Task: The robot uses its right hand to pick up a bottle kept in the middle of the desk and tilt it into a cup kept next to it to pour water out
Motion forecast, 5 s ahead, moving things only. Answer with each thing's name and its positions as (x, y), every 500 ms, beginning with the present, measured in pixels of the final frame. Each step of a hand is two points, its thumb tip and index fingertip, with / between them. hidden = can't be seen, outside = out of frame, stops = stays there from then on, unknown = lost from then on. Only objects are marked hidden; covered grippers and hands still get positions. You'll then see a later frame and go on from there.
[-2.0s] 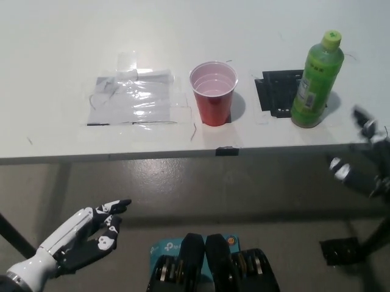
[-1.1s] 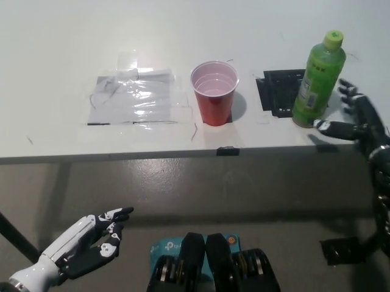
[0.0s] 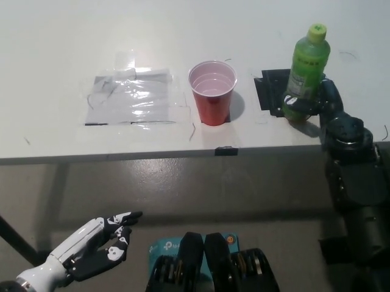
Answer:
green tea bottle: (306, 75) (310, 71) (312, 64) (305, 63) (263, 64) (274, 49) (266, 42) (252, 45) (261, 48) (252, 53) (280, 56)
left robot hand: (127, 229)/(142, 214) (132, 229)/(147, 214) (133, 228)/(148, 214) (134, 228)/(149, 214) (134, 229)/(150, 215) (135, 229)/(151, 215) (135, 225)/(151, 211) (135, 225)/(151, 212) (135, 226)/(151, 212) (135, 229)/(151, 216) (135, 233)/(151, 220)
right robot hand: (284, 96)/(303, 74) (286, 87)/(307, 75) (296, 84)/(314, 67) (305, 87)/(313, 57) (276, 87)/(276, 54) (296, 69)/(288, 34) (296, 52)/(281, 21) (287, 43)/(266, 16) (294, 46)/(273, 20) (277, 69)/(266, 37) (279, 81)/(291, 53)

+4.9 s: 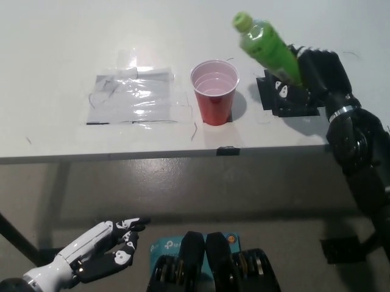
green tea bottle: (272, 54) (310, 61) (317, 77) (300, 82) (277, 90) (269, 94) stops
right robot hand: (275, 80)/(285, 50) (295, 87)/(314, 64) (300, 95)/(320, 82) (299, 111)/(311, 62) (301, 114)/(314, 65) (306, 110)/(318, 58) (325, 111)/(342, 60) (317, 149)/(339, 96) (302, 181)/(315, 135) (288, 211)/(283, 171) (284, 221)/(275, 183)

